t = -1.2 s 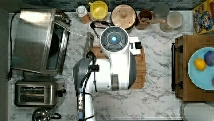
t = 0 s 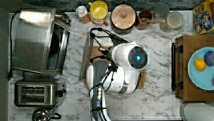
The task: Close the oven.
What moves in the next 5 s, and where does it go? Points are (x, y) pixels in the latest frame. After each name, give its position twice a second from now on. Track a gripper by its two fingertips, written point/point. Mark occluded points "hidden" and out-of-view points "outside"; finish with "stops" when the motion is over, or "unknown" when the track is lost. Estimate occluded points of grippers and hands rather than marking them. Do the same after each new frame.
gripper: (110, 52)/(107, 51) (108, 57)/(106, 56) (102, 60)/(100, 59) (99, 61)/(97, 61) (100, 63)/(98, 63) (98, 61)/(96, 60) (93, 57)/(91, 56) (93, 57)/(91, 56) (92, 58)/(91, 57) (92, 57)/(91, 56) (91, 55)/(89, 55)

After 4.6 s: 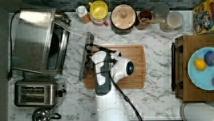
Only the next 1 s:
gripper: (92, 57)/(90, 56) (91, 55)/(89, 55) (89, 54)/(86, 53)

